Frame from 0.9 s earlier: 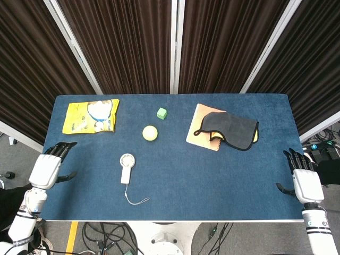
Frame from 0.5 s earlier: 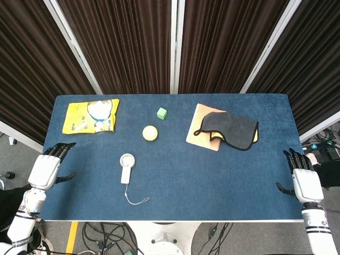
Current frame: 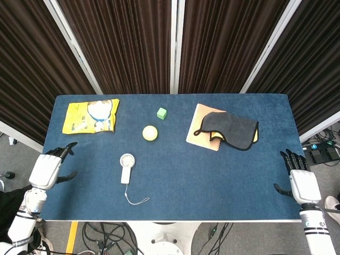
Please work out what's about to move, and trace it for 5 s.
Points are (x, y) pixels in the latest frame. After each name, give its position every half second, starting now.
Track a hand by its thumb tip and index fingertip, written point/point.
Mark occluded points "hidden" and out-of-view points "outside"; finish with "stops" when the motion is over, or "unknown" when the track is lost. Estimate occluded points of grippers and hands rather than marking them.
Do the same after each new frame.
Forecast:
left robot hand: (77, 172)/(78, 143) (92, 175)/(99, 154) (104, 184)/(115, 167) (113, 186)/(125, 170) (115, 185)/(126, 169) (115, 184)/(125, 169) (115, 184)/(125, 169) (116, 184)/(127, 169) (116, 184)/(127, 169) (116, 184)/(126, 168) (115, 178)/(125, 161)

